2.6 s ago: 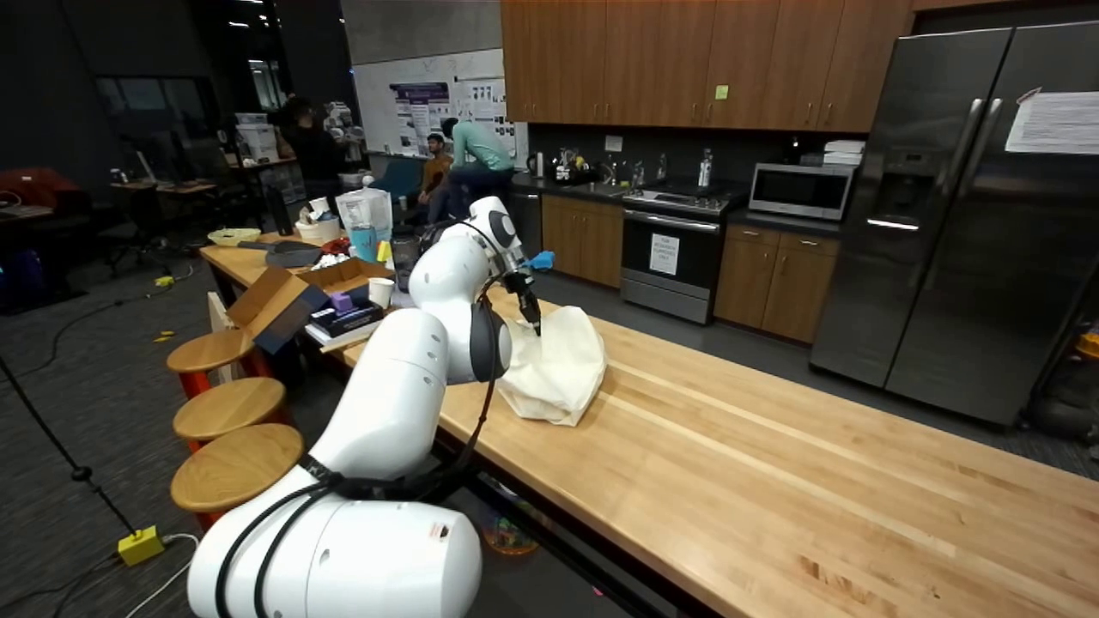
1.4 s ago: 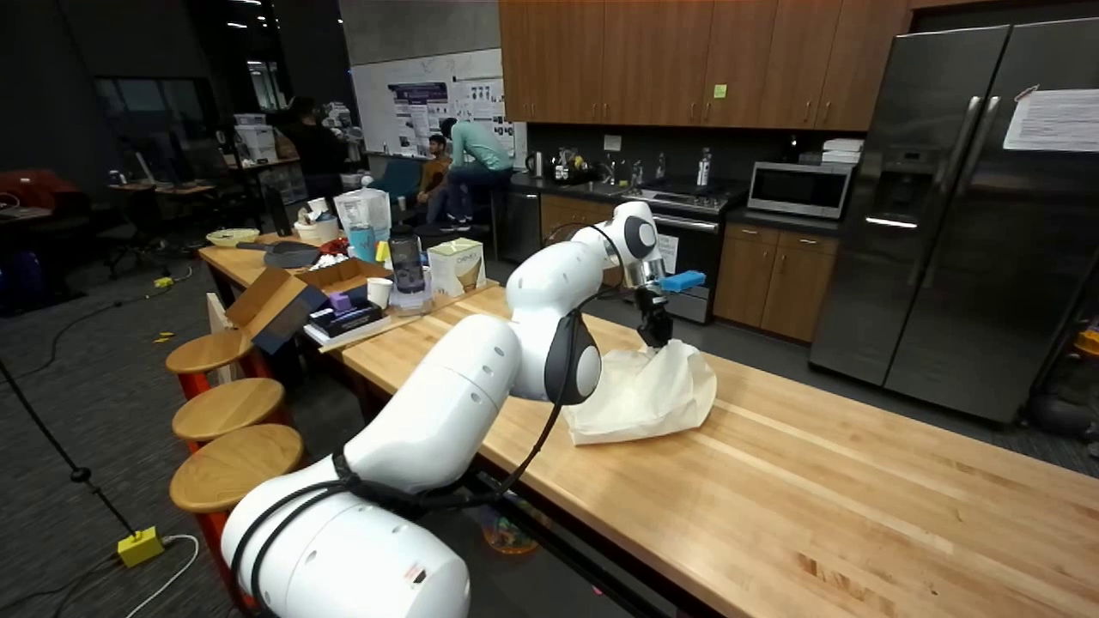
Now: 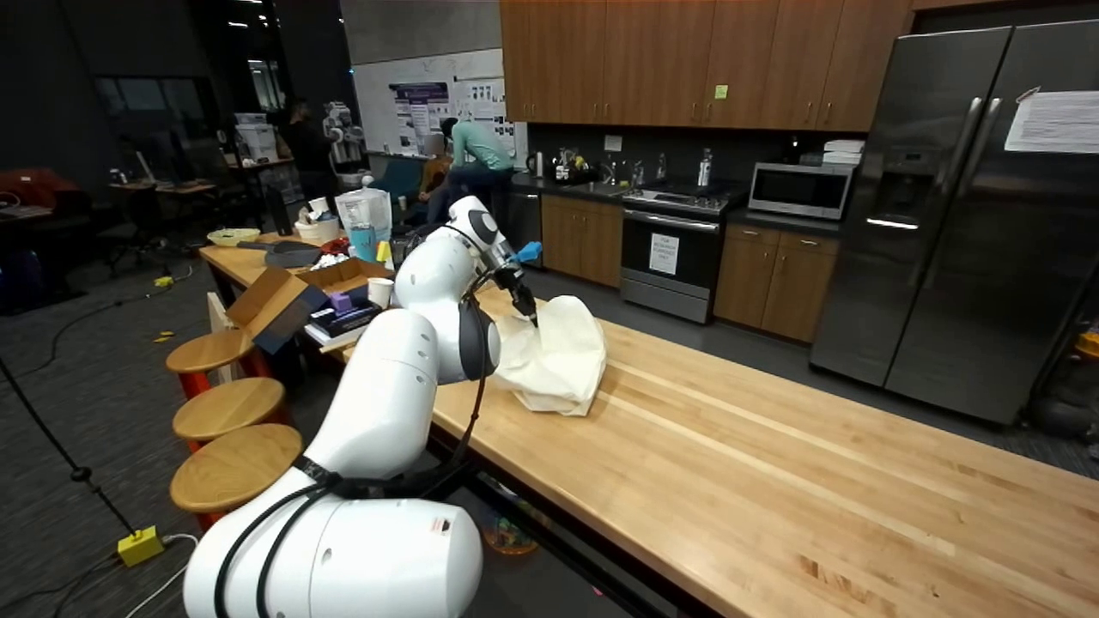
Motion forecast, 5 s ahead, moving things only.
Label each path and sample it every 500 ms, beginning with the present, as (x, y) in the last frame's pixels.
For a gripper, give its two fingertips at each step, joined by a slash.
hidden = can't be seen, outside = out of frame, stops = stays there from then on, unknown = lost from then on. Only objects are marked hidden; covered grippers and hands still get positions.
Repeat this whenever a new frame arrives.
cream cloth: (551, 357) (552, 351) (572, 365) (593, 385) (579, 390) (585, 382) (591, 375) (599, 375) (615, 402) (642, 413) (635, 410)
gripper: (541, 324)/(541, 324) (534, 311)/(534, 312) (576, 331)/(576, 331) (600, 354)/(600, 354) (581, 353)/(581, 353) (565, 337)/(564, 337) (565, 309)/(565, 309) (594, 346)/(594, 346) (619, 372)/(619, 373) (662, 381)/(661, 381) (645, 383)/(644, 383)

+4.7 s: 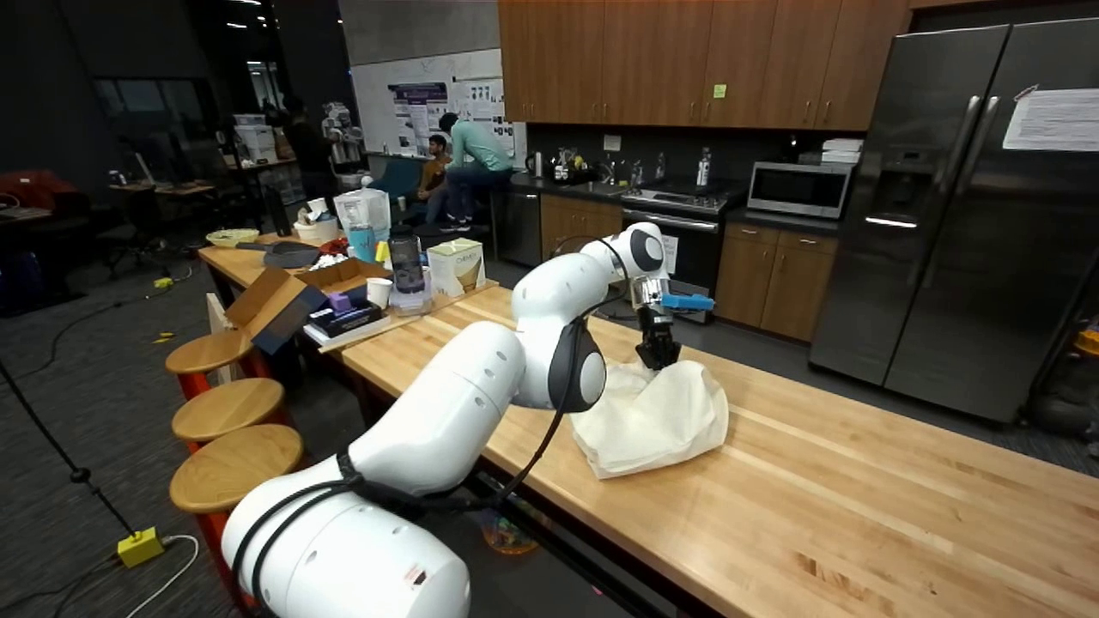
cream cloth: (651, 417) (616, 402) (568, 380) (555, 367) (577, 371) (619, 377) (640, 387) (603, 383) (566, 362) (570, 348) (610, 361)
gripper: (666, 387)/(665, 388) (622, 374)/(621, 374) (556, 350)/(556, 350) (536, 325)/(536, 325) (565, 333)/(565, 333) (630, 335)/(629, 335) (661, 349)/(660, 350) (607, 351)/(606, 352) (554, 329)/(554, 329) (550, 308)/(550, 309) (616, 316)/(616, 316)

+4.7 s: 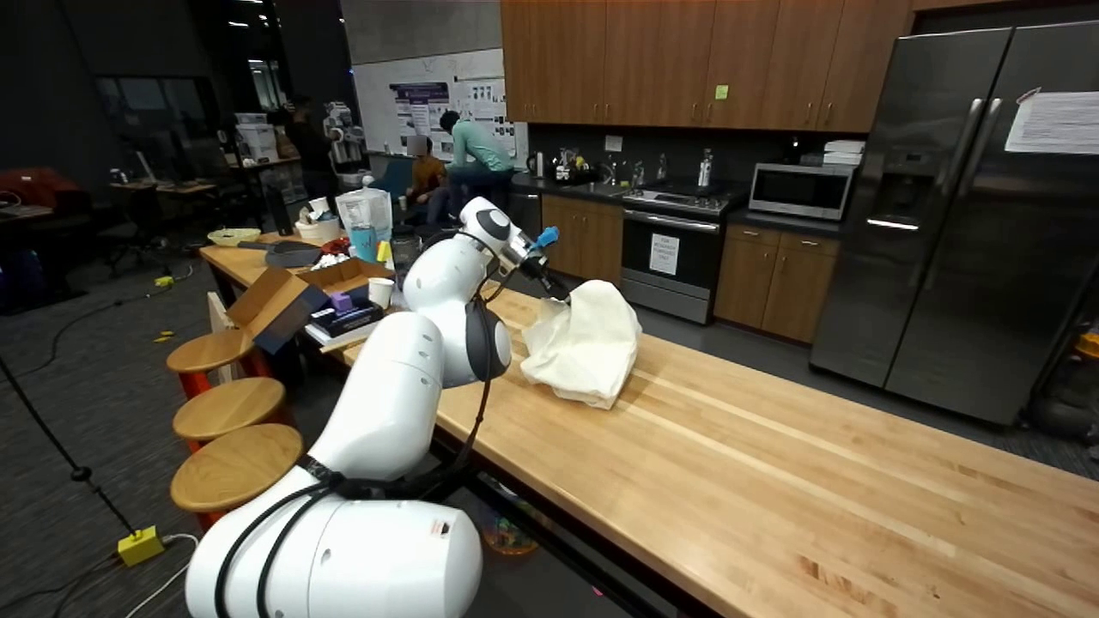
cream cloth: (582, 345) (634, 375) (621, 374) (593, 366) (565, 357) (569, 357) (585, 368) (622, 392) (650, 402) (633, 399) (585, 375)
gripper: (578, 305)/(578, 305) (644, 332)/(643, 333) (651, 354)/(651, 355) (589, 341)/(589, 341) (556, 325)/(556, 326) (546, 311)/(546, 311) (579, 341)/(579, 341) (631, 358)/(631, 359) (679, 374)/(678, 374) (644, 366)/(643, 366) (577, 342)/(576, 342)

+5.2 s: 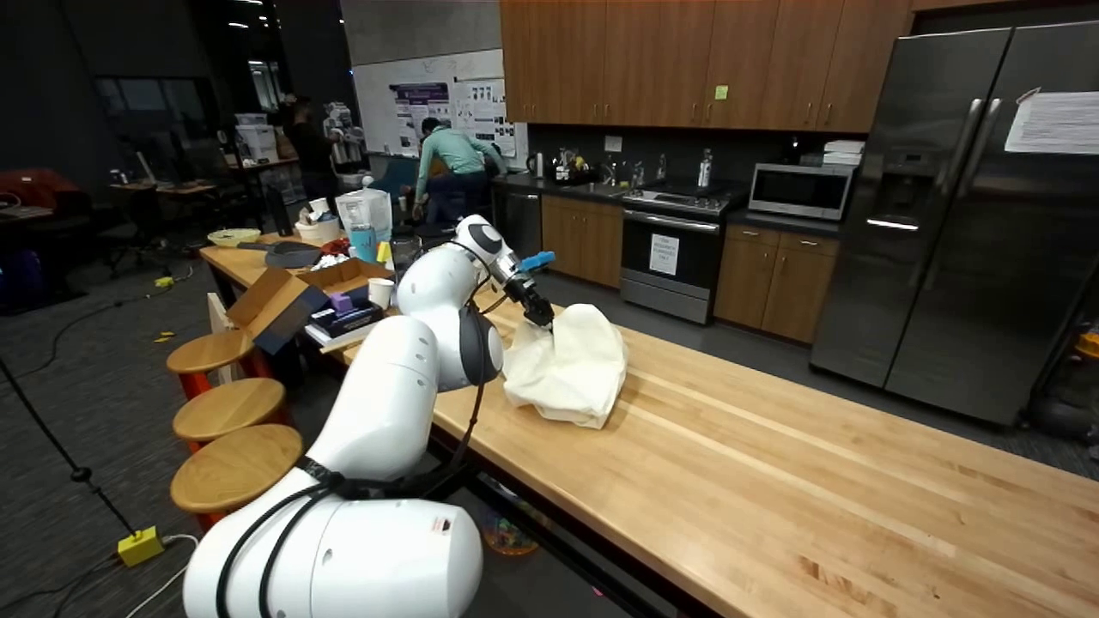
cream cloth: (568, 366) (559, 351) (586, 364) (624, 383) (637, 392) (624, 393) (568, 380) (548, 362) (556, 355) (583, 367) (585, 379)
gripper: (560, 333)/(560, 333) (546, 318)/(546, 319) (583, 326)/(582, 326) (633, 345)/(632, 345) (668, 357)/(667, 358) (629, 356)/(628, 356) (565, 351)/(564, 351) (532, 326)/(531, 326) (548, 317)/(548, 317) (587, 327)/(587, 327) (587, 343)/(587, 343)

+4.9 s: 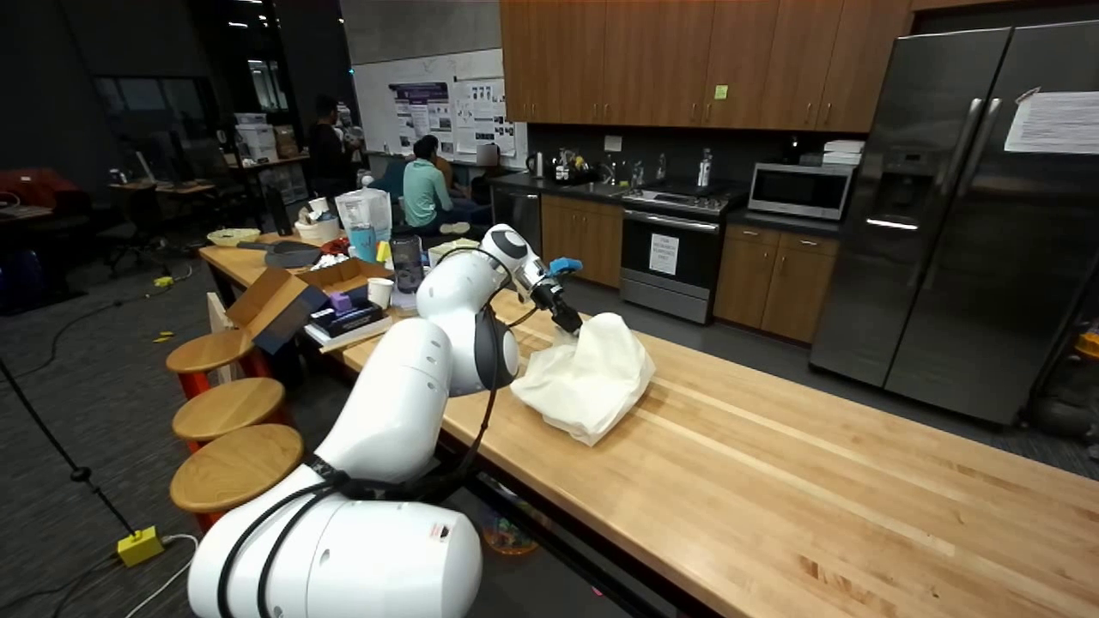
cream cloth: (587, 379) (578, 378) (580, 369) (592, 366) (642, 388) (660, 410) (611, 402) (597, 388) (582, 373) (581, 366) (636, 384)
gripper: (589, 340)/(589, 341) (577, 339)/(576, 339) (559, 323)/(559, 323) (589, 325)/(588, 326) (651, 342)/(650, 342) (677, 365)/(676, 365) (618, 358)/(617, 358) (550, 338)/(549, 338) (527, 318)/(526, 318) (580, 324)/(580, 324) (649, 339)/(648, 339)

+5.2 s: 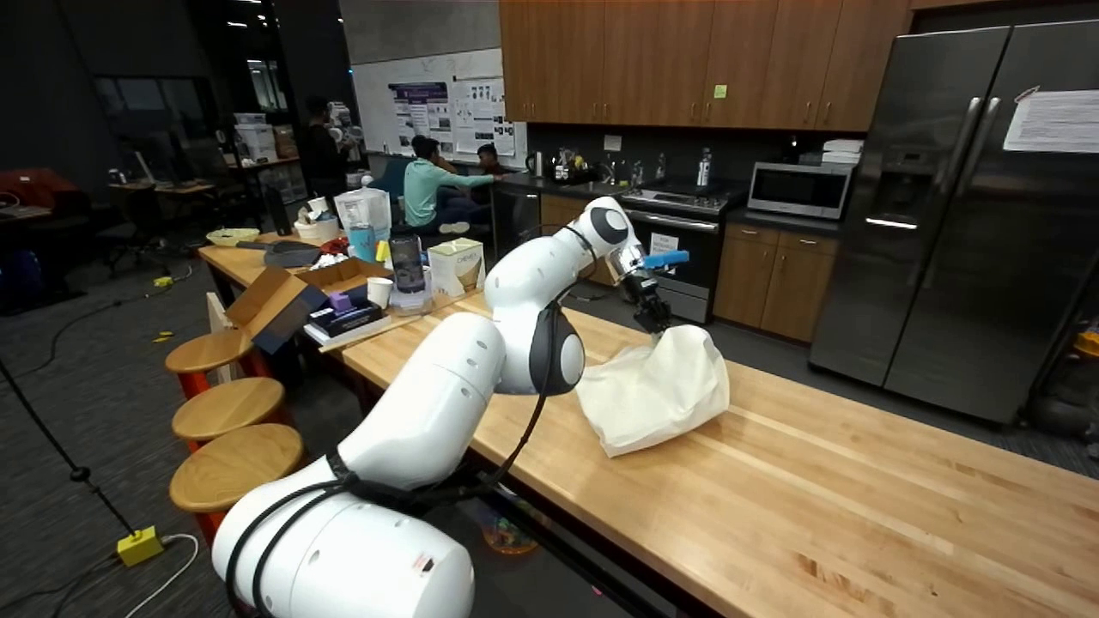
cream cloth: (658, 391) (622, 387) (586, 383) (549, 355) (573, 356) (632, 374) (648, 384) (593, 375) (549, 339) (537, 310) (548, 311)
gripper: (671, 345)/(671, 346) (657, 363)/(656, 364) (584, 347)/(583, 347) (534, 323)/(534, 323) (566, 317)/(566, 318) (646, 324)/(646, 324) (652, 339)/(651, 339) (584, 341)/(583, 341) (525, 301)/(525, 301) (524, 263)/(524, 263) (544, 285)/(544, 285)

